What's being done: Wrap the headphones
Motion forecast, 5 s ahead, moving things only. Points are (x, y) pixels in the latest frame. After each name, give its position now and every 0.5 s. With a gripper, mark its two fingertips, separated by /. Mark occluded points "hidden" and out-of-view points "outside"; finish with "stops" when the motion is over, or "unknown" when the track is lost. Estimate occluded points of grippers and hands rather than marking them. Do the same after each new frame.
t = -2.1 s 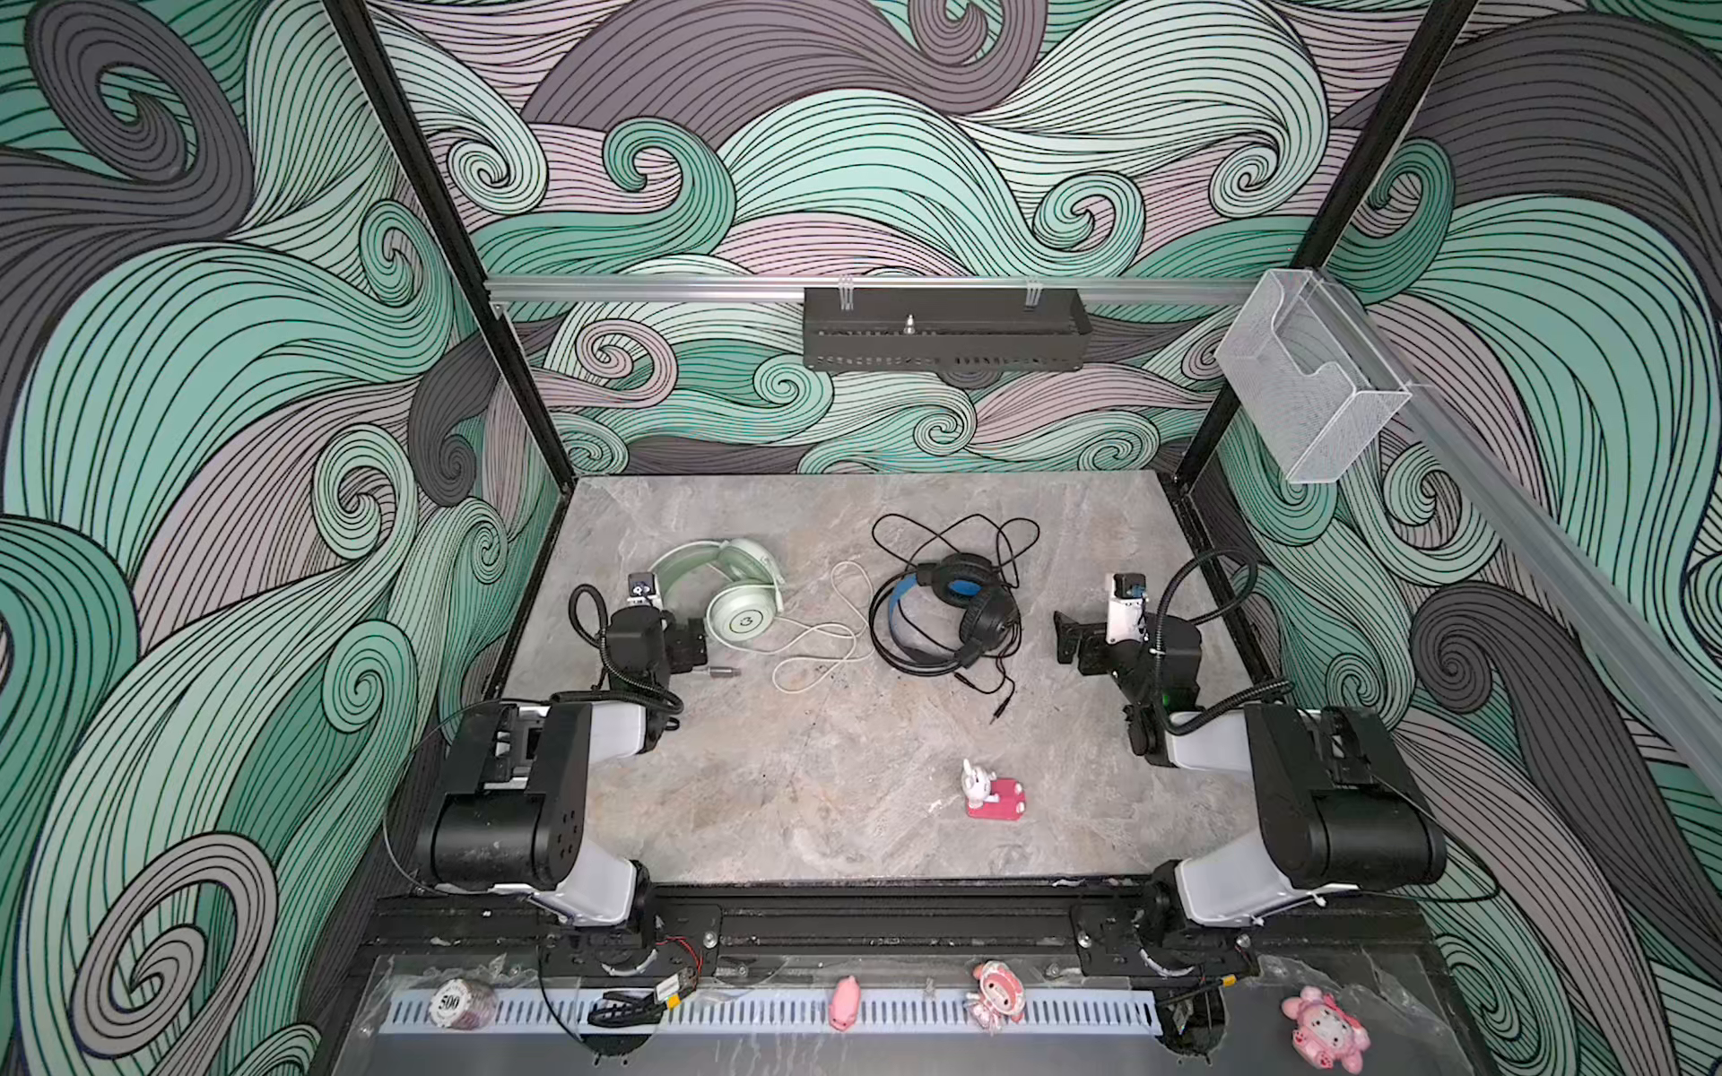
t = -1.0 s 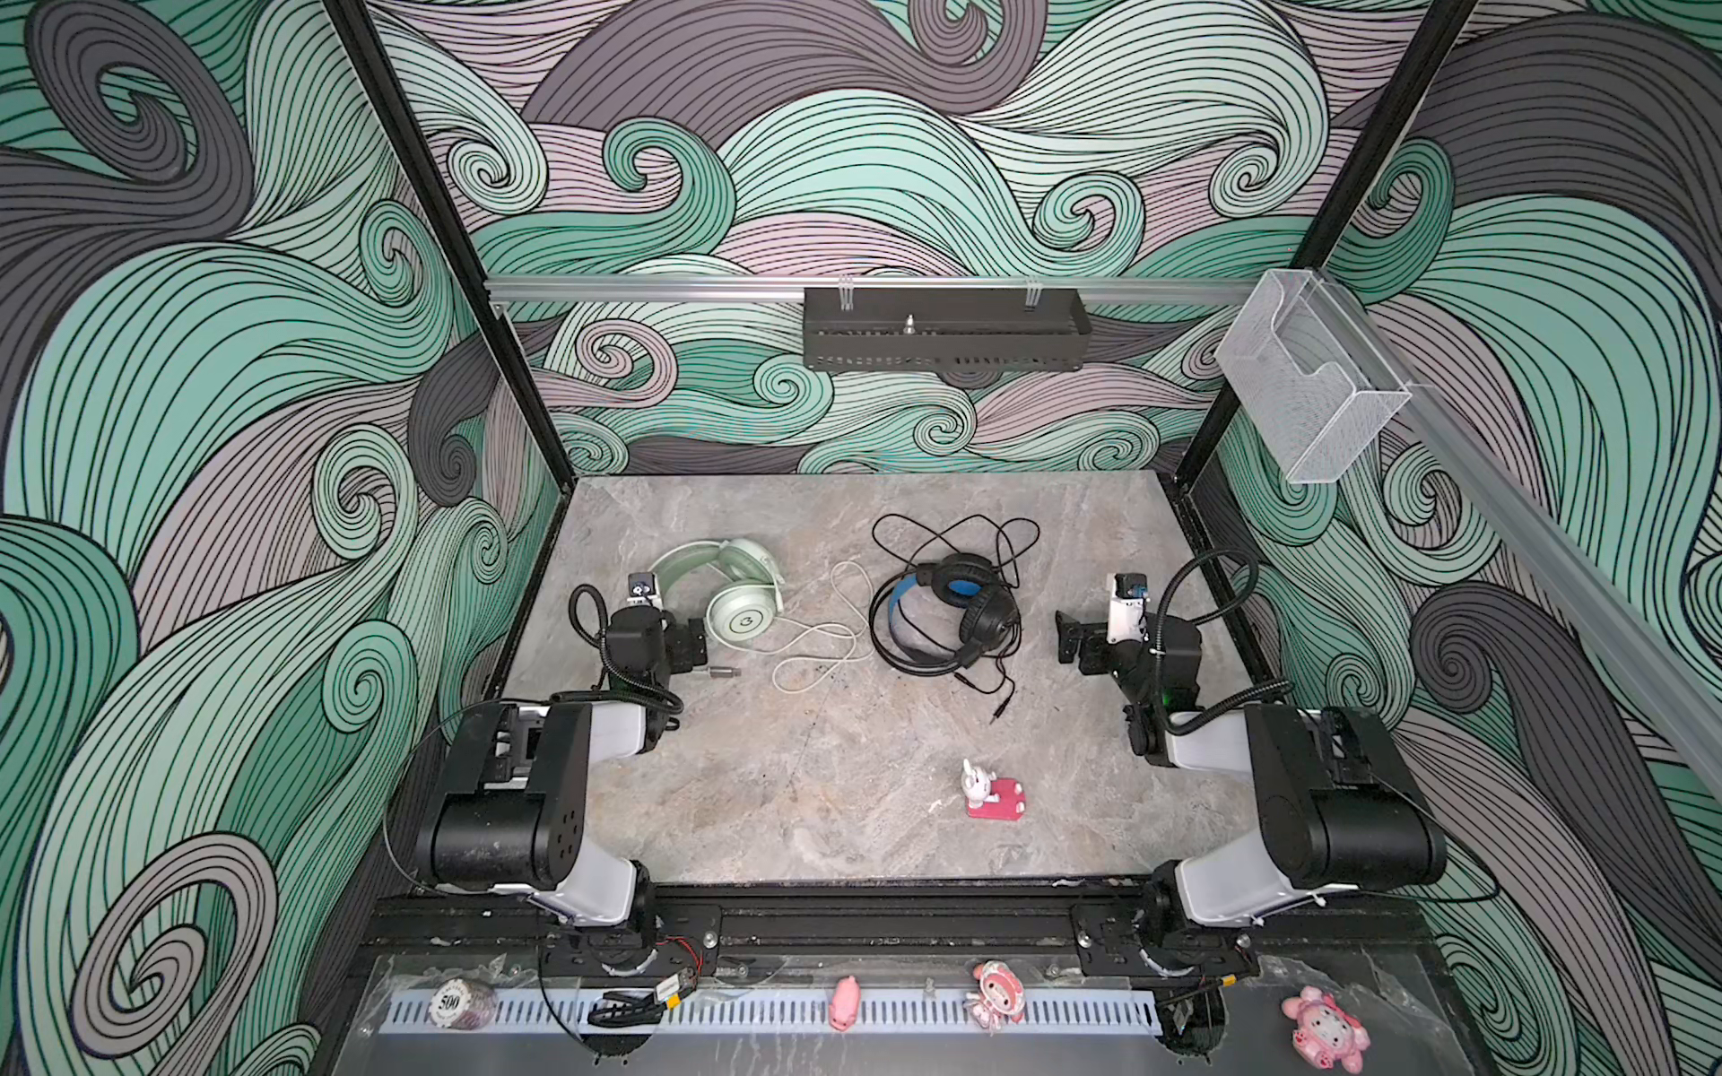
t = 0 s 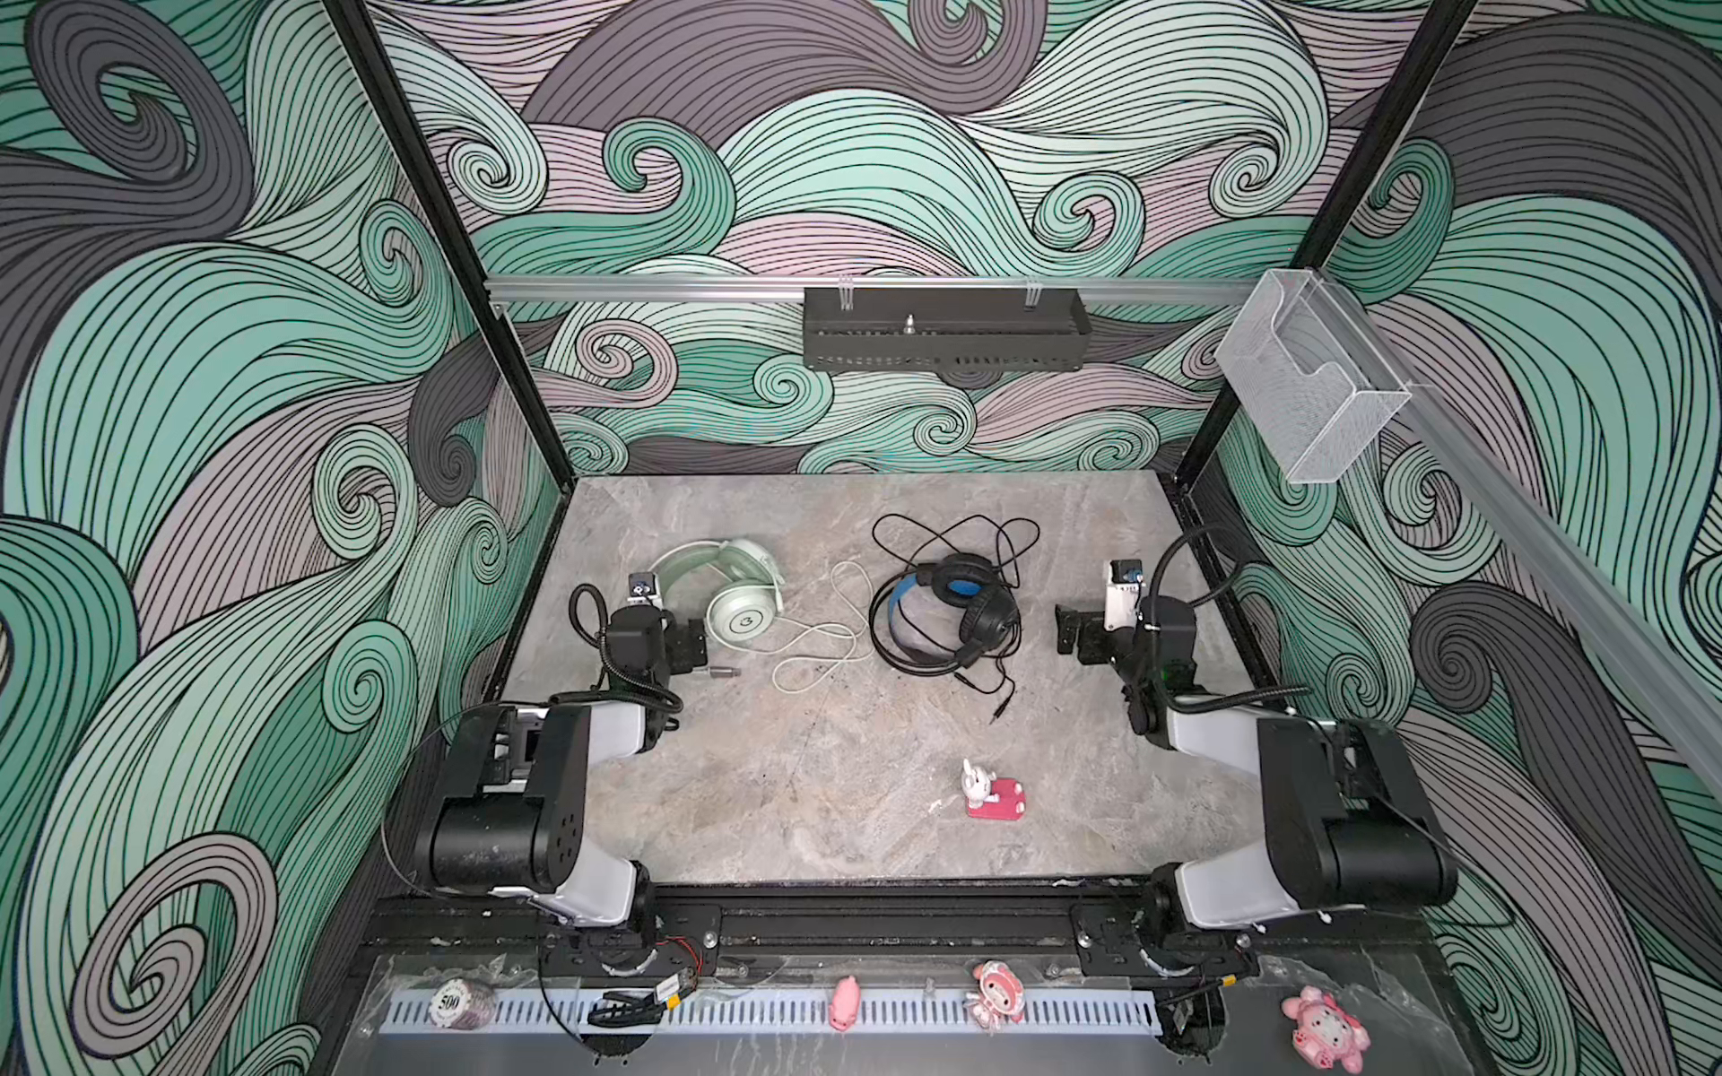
black and blue wired headphones: (950, 608) (950, 608) (950, 608) (950, 608) (951, 613) (960, 641) (961, 680) (942, 689) (944, 686) (937, 651) (898, 577)
robot's left gripper: (627, 628)/(691, 622) (623, 611)/(690, 590) (774, 634)/(836, 622) (849, 635)/(901, 622) (878, 646)/(904, 641) (882, 658)/(889, 658) (873, 684)/(886, 686) (846, 713)/(888, 716) (861, 708)/(882, 709) (859, 664)/(862, 664) (784, 488)/(786, 490)
robot's right gripper: (1056, 607)/(1118, 604) (1042, 532)/(1108, 546) (984, 587)/(1050, 586) (974, 628)/(1037, 620) (988, 632)/(1052, 621) (1001, 629)/(1068, 617) (1002, 631)/(1070, 620) (1001, 627)/(1069, 617) (1005, 624)/(1073, 614) (1007, 618)/(1074, 601) (970, 563)/(1025, 530)

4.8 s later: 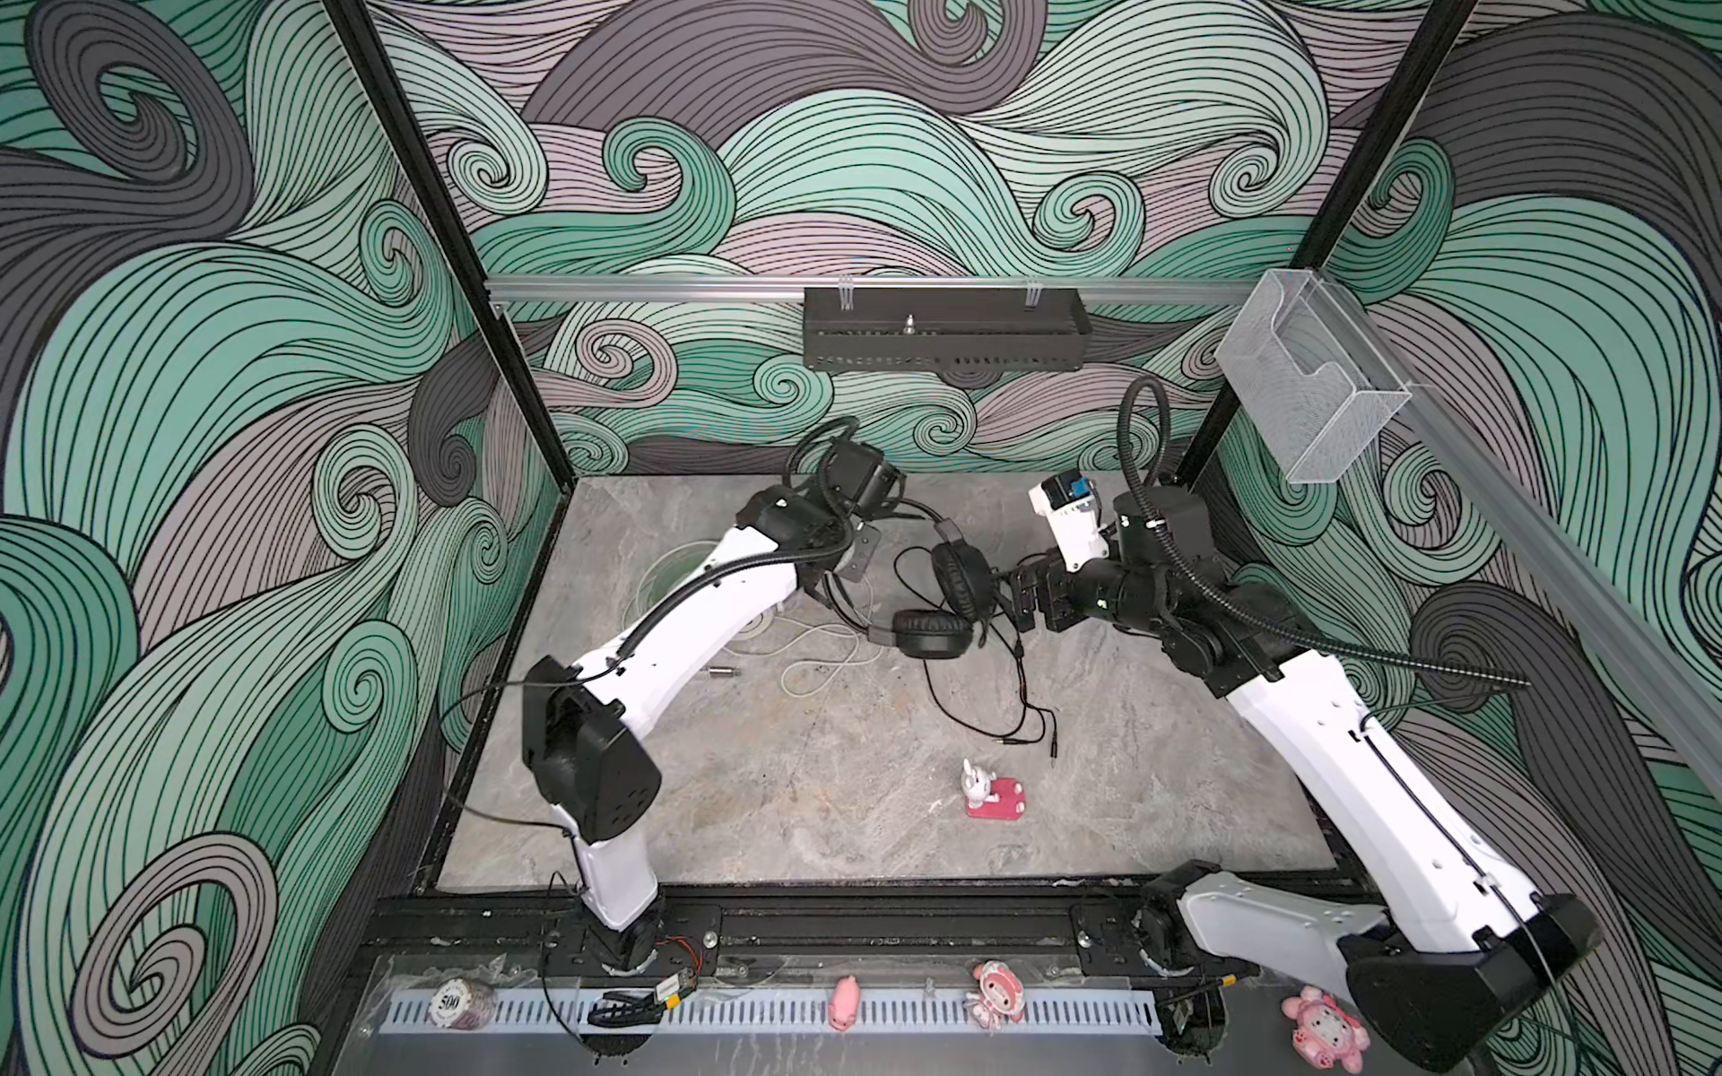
black and blue wired headphones: (920, 592) (864, 554) (855, 523) (854, 497) (866, 473) (862, 452) (847, 442) (816, 464) (798, 524) (811, 570) (844, 594)
robot's left gripper: (831, 537)/(834, 539) (764, 477)/(768, 479) (726, 429)/(730, 431) (743, 452)/(747, 453) (744, 432)/(748, 433) (738, 430)/(742, 430) (725, 429)/(729, 428) (700, 458)/(704, 458) (692, 523)/(695, 522) (732, 557)/(735, 557) (781, 581)/(784, 582)
robot's right gripper: (986, 583)/(1046, 556) (953, 568)/(1001, 528) (937, 606)/(975, 573) (905, 612)/(926, 581) (899, 636)/(917, 610) (904, 650)/(920, 629) (918, 652)/(928, 641) (956, 625)/(958, 624) (1020, 570)/(1021, 568) (974, 542)/(975, 539) (939, 555)/(941, 553)

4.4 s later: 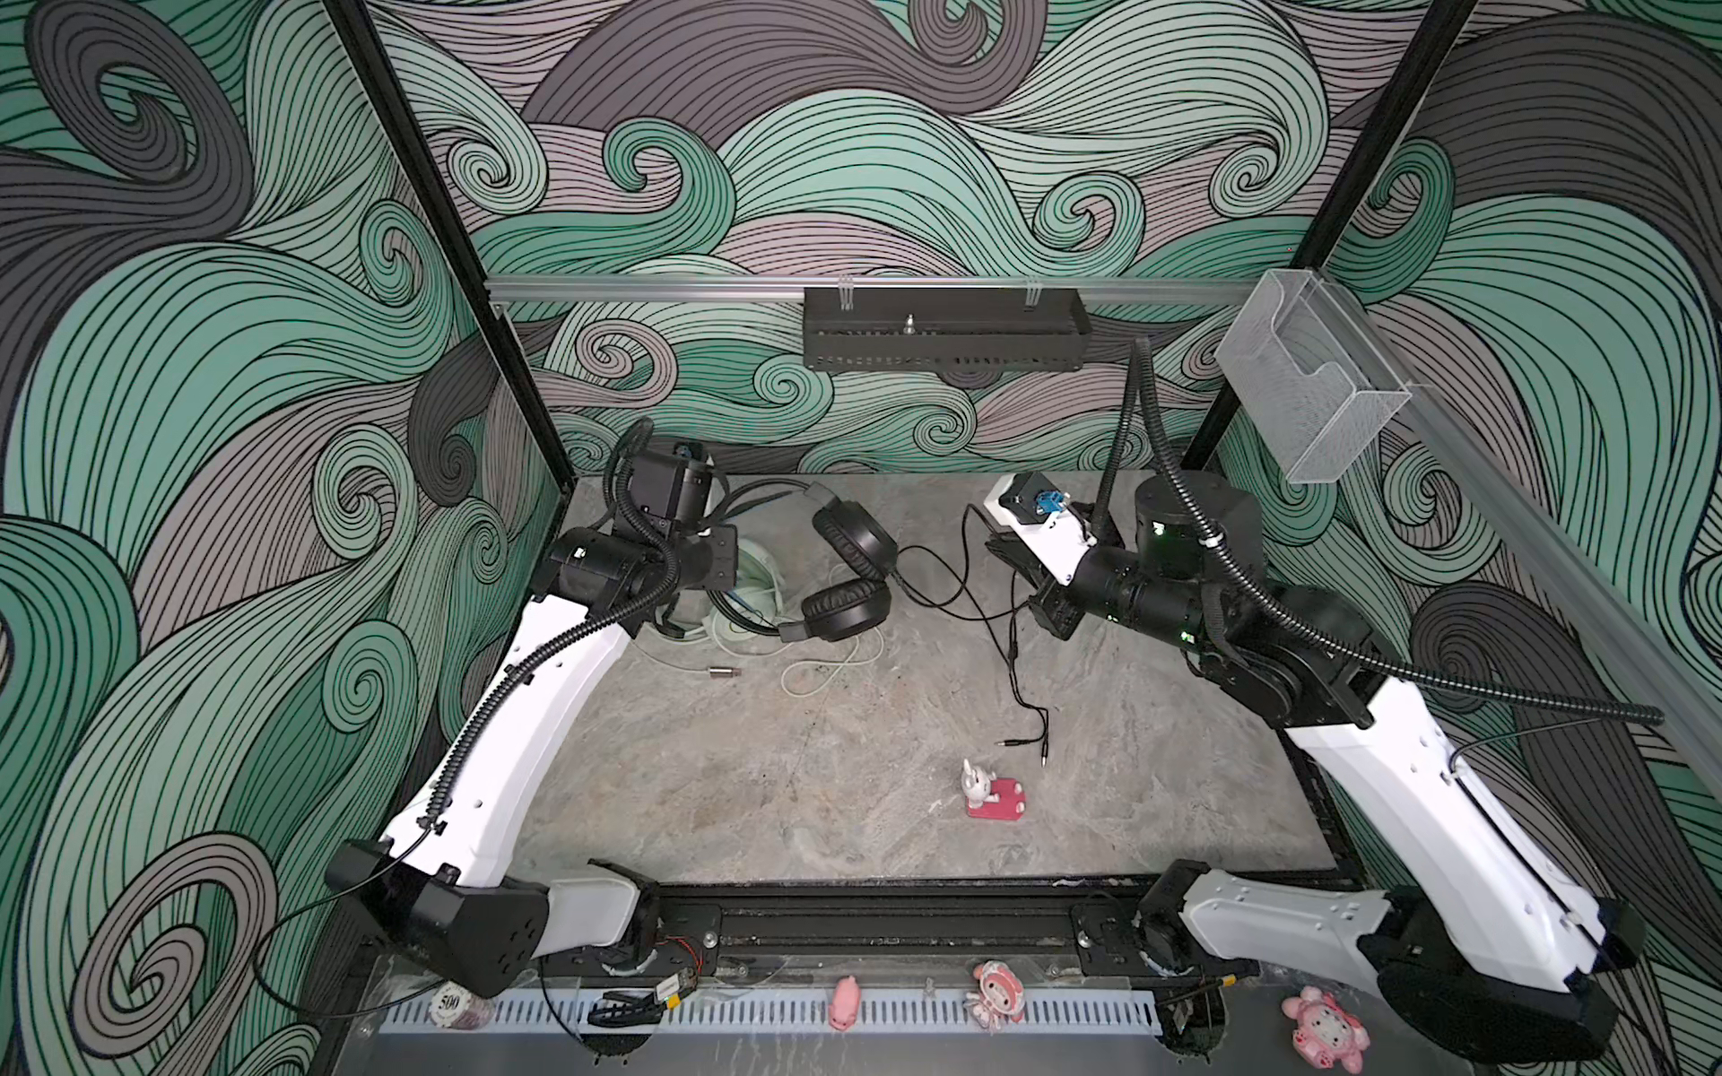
black and blue wired headphones: (805, 565) (838, 589) (871, 613) (904, 638) (900, 636) (895, 635) (899, 640) (909, 649) (919, 648) (913, 575) (901, 510)
robot's left gripper: (713, 550)/(716, 550) (772, 576)/(775, 577) (800, 580)/(803, 582) (817, 589)/(819, 591) (809, 590)/(812, 591) (801, 591)/(804, 592) (817, 598)/(820, 600) (839, 601)/(841, 603) (841, 594)/(844, 595) (812, 523)/(816, 524) (782, 484)/(786, 484)
robot's right gripper: (989, 545)/(990, 543) (938, 554)/(940, 552) (949, 550)/(951, 548) (968, 542)/(969, 540) (977, 537)/(978, 535) (962, 542)/(964, 540) (930, 539)/(932, 536) (932, 546)/(956, 514) (959, 529)/(1009, 482) (998, 528)/(1055, 500) (916, 561)/(945, 538)

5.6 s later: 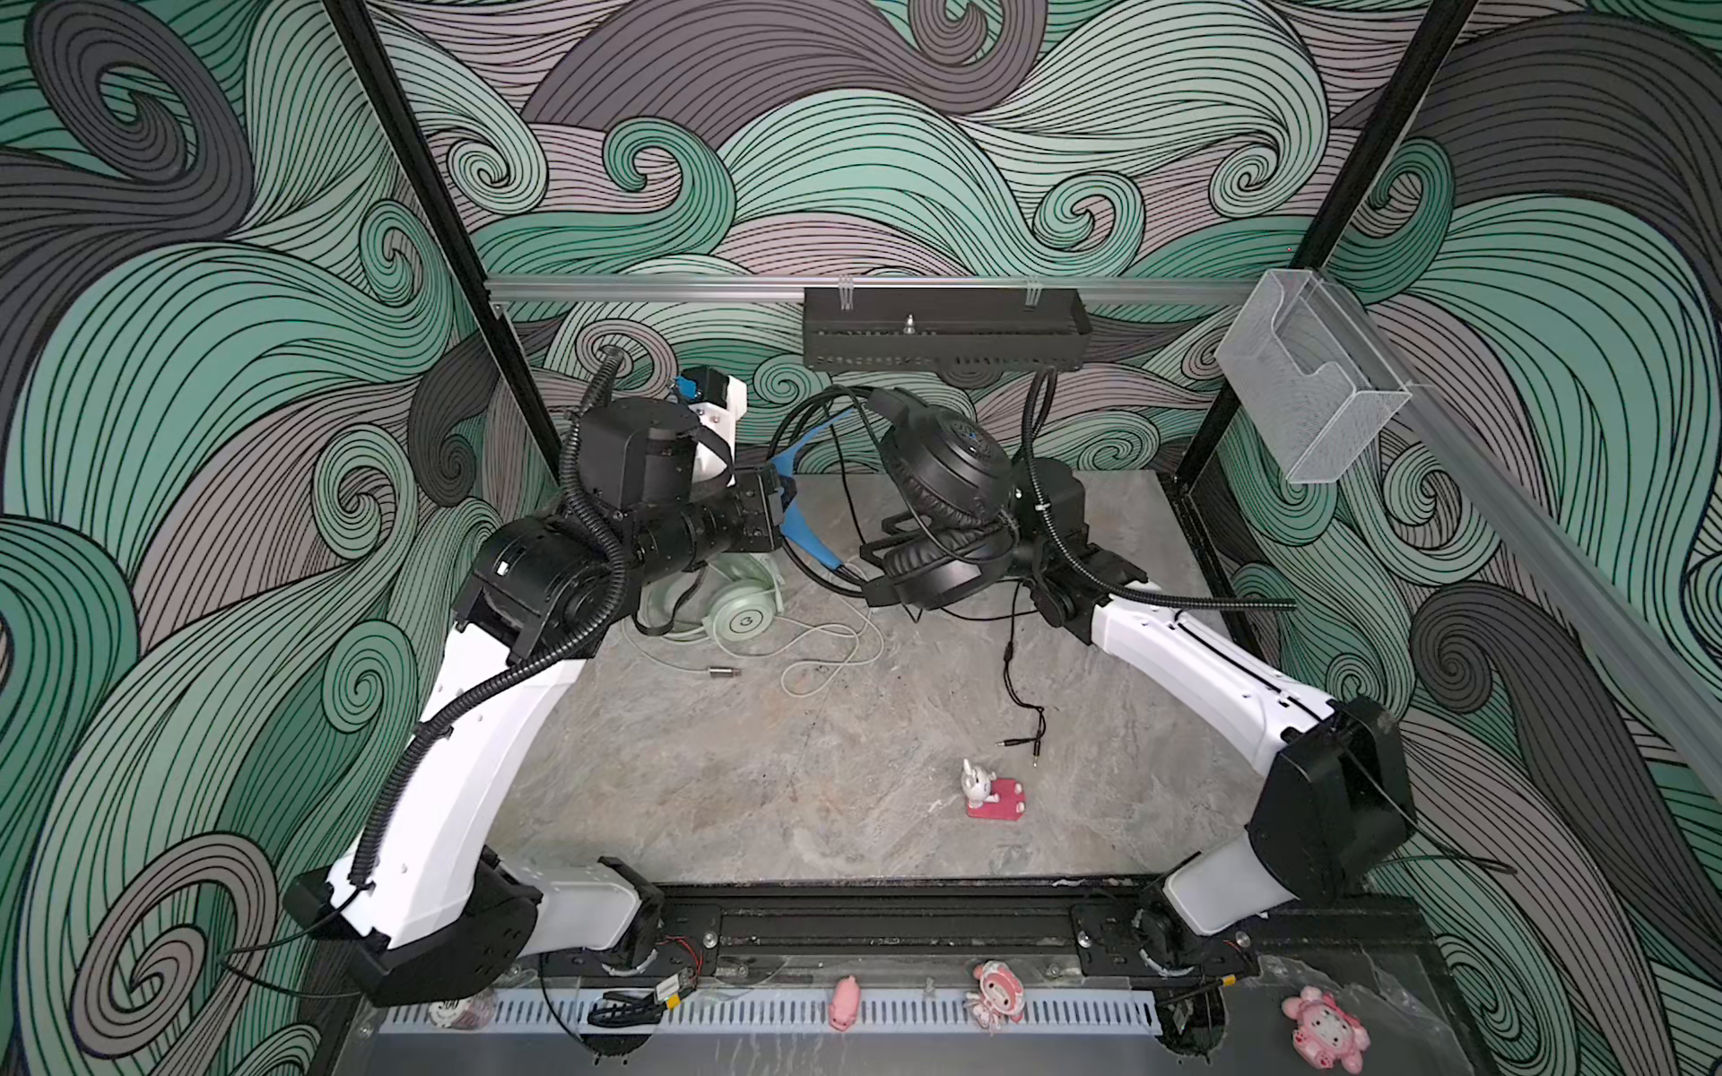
black and blue wired headphones: (901, 500) (901, 493) (898, 470) (887, 448) (872, 433) (876, 477) (886, 526) (893, 550) (894, 568) (892, 577) (876, 620)
robot's left gripper: (792, 490)/(795, 489) (794, 482)/(797, 482) (786, 477)/(790, 477) (778, 453)/(781, 452) (765, 460)/(768, 458) (754, 491)/(757, 490) (782, 507)/(786, 508) (792, 524)/(795, 524) (768, 521)/(772, 522) (779, 512)/(783, 514) (789, 540)/(792, 542)
robot's right gripper: (861, 552)/(881, 527) (842, 583)/(855, 567) (877, 594)/(878, 593) (915, 632)/(916, 631) (896, 663)/(898, 662) (883, 629)/(884, 627) (882, 611)/(883, 610) (864, 616)/(865, 613) (880, 606)/(881, 604) (916, 577)/(917, 575) (948, 540)/(951, 531)

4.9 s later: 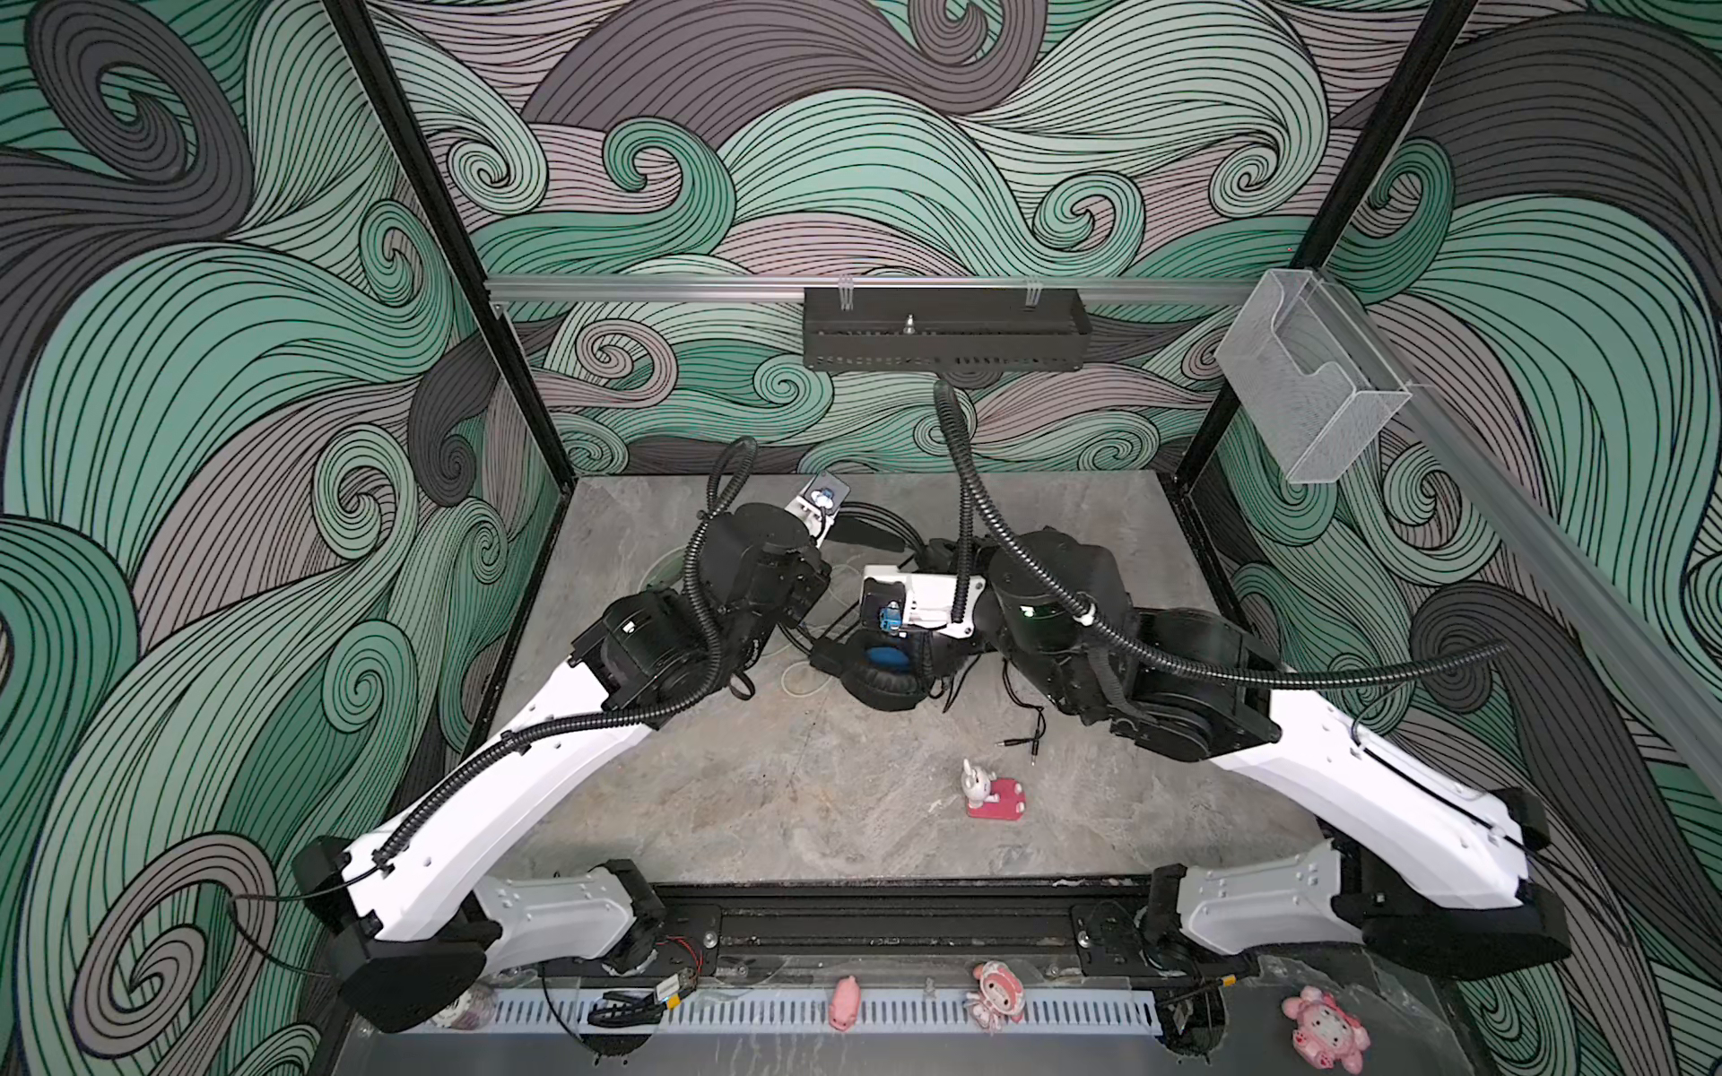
black and blue wired headphones: (877, 613) (872, 646) (904, 632) (932, 604) (958, 532) (953, 465) (922, 407) (899, 352) (869, 379) (856, 433) (861, 492)
robot's left gripper: (792, 531)/(795, 533) (794, 552)/(797, 555) (806, 546)/(810, 548) (818, 516)/(821, 518) (833, 455)/(837, 457) (820, 416)/(824, 417) (780, 397)/(784, 396) (774, 381)/(777, 379) (748, 398)/(752, 396) (736, 427)/(740, 426) (742, 461)/(746, 461)
robot's right gripper: (935, 547)/(937, 541) (974, 515)/(978, 507) (999, 507)/(1005, 500) (967, 515)/(983, 500) (921, 532)/(930, 526) (908, 563)/(913, 560) (910, 581)/(911, 580) (893, 601)/(894, 600) (891, 623)/(892, 622) (866, 615)/(867, 613) (875, 575)/(875, 573)

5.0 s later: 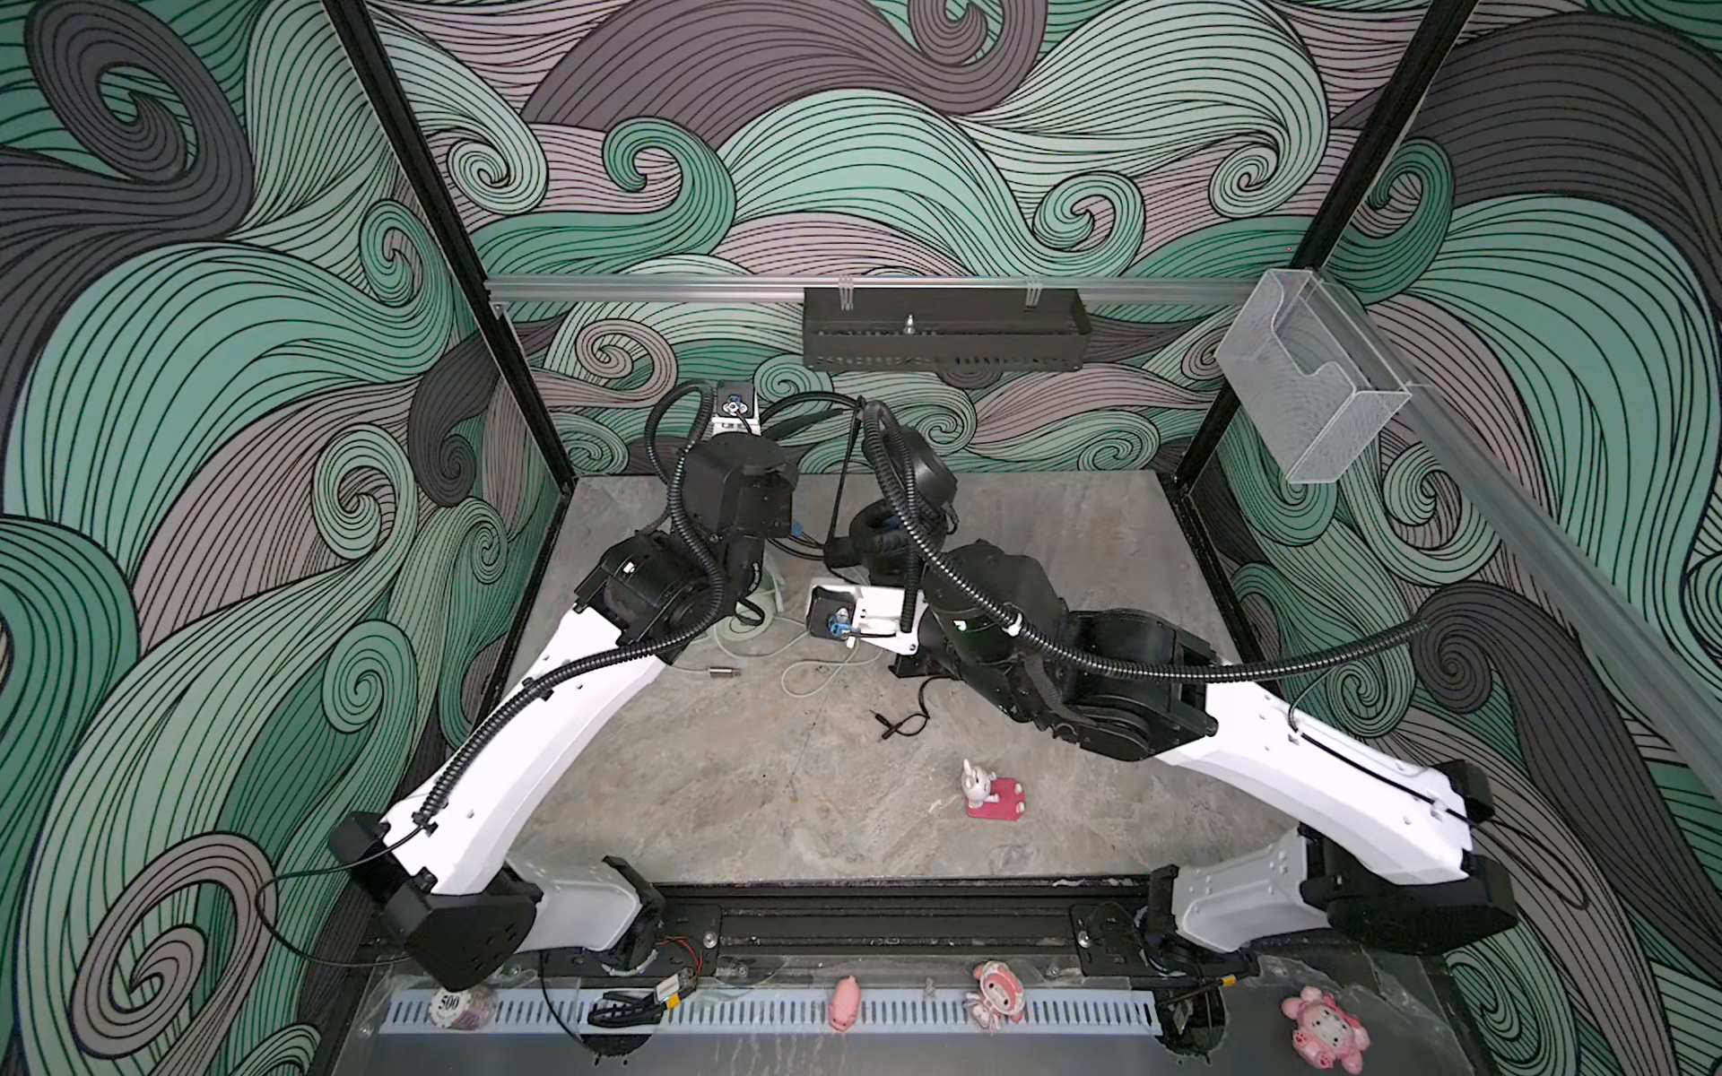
black and blue wired headphones: (861, 492) (873, 497) (863, 537) (870, 597) (877, 624) (891, 629) (907, 589) (936, 538) (944, 489) (931, 420) (908, 370)
robot's left gripper: (742, 461)/(746, 461) (751, 464)/(754, 465) (744, 494)/(748, 494) (779, 517)/(782, 519) (790, 534)/(793, 536) (798, 537)/(801, 540) (801, 491)/(804, 494) (824, 442)/(828, 444) (830, 405)/(834, 406) (808, 364)/(812, 364) (774, 344)/(777, 343)
robot's right gripper: (875, 575)/(875, 573) (831, 587)/(832, 585) (829, 584)/(830, 582) (902, 521)/(903, 514) (953, 491)/(958, 482) (986, 498)/(994, 489) (963, 523)/(978, 511) (957, 520)/(968, 512) (939, 531)/(948, 524) (925, 559)/(932, 555) (924, 564)/(925, 563)

